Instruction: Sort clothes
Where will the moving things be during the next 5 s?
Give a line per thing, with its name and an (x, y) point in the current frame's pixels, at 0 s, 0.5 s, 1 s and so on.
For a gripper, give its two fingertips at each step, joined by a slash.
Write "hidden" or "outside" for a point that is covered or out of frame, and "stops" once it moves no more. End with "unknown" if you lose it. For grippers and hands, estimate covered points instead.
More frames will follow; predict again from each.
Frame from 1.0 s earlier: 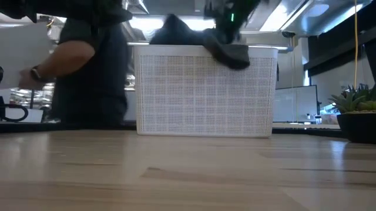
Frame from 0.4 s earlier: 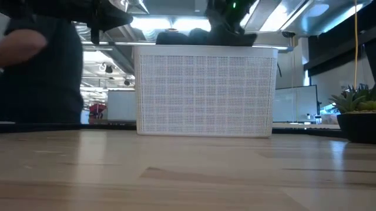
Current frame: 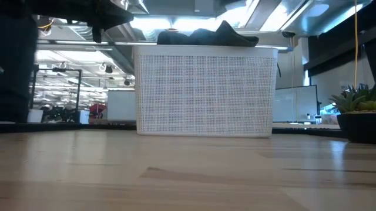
left gripper: (133, 18)/(132, 16) (122, 6)/(120, 4) (120, 23)/(118, 22) (115, 35)/(113, 33) (108, 37)/(106, 36) (100, 40)/(98, 38) (101, 51)/(100, 49) stops
right gripper: outside outside outside (291, 33)/(293, 31) (293, 41)/(295, 39) (295, 49)/(296, 47) stops

